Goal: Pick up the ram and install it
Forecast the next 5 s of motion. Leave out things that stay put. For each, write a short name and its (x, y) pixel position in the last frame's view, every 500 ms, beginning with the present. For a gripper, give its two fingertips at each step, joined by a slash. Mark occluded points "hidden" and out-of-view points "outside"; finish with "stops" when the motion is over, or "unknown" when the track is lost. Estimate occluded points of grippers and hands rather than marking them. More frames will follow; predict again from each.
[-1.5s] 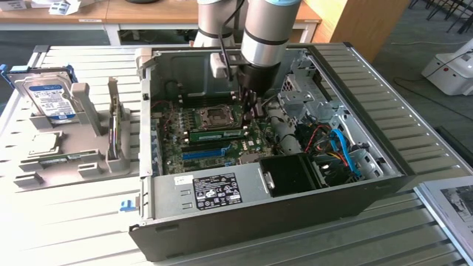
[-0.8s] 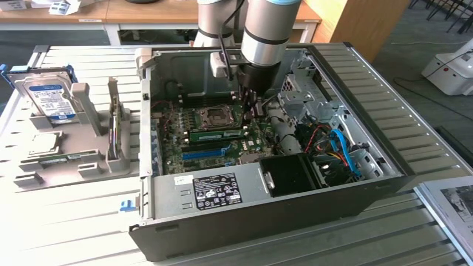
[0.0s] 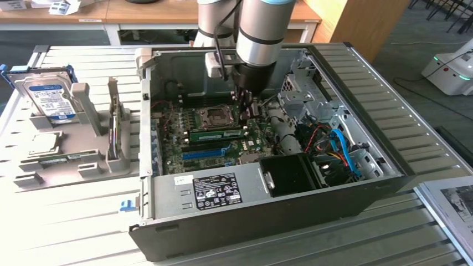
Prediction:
black gripper: (243, 122)/(242, 120) (238, 122)/(237, 120) (232, 123)/(232, 120) (228, 123)/(227, 121) (223, 124)/(223, 121) (219, 124)/(218, 122) (214, 124)/(214, 122) (212, 125)/(211, 123) stops

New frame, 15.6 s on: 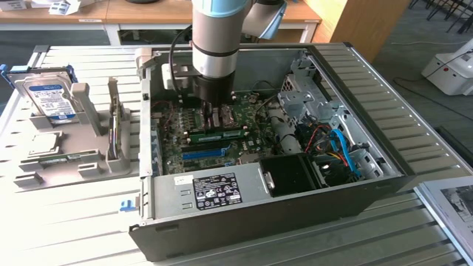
black gripper: (210, 132)/(210, 130) (210, 130)/(210, 128) (210, 127)/(210, 125) (210, 125)/(210, 123) (210, 122)/(210, 120) (210, 119)/(210, 117) (210, 117)/(210, 115) (210, 115)/(210, 113) (210, 113)/(210, 111) (210, 111)/(210, 108) (211, 109)/(211, 106)

